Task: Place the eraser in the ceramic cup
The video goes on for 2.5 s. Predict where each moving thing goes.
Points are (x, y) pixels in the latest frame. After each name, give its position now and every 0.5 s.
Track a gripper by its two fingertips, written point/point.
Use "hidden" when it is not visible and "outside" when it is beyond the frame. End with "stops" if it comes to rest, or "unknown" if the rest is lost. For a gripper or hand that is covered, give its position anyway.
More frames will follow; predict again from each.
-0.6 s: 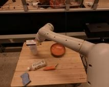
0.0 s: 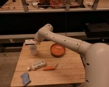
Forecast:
white and black eraser: (32, 42) (32, 42) (32, 43) (32, 44) (32, 45) (32, 45)
robot's right gripper: (35, 41)/(35, 40) (34, 41)/(34, 40) (34, 42)/(34, 42) (34, 44)/(34, 43) (34, 47)/(34, 41) (34, 49)/(34, 40)

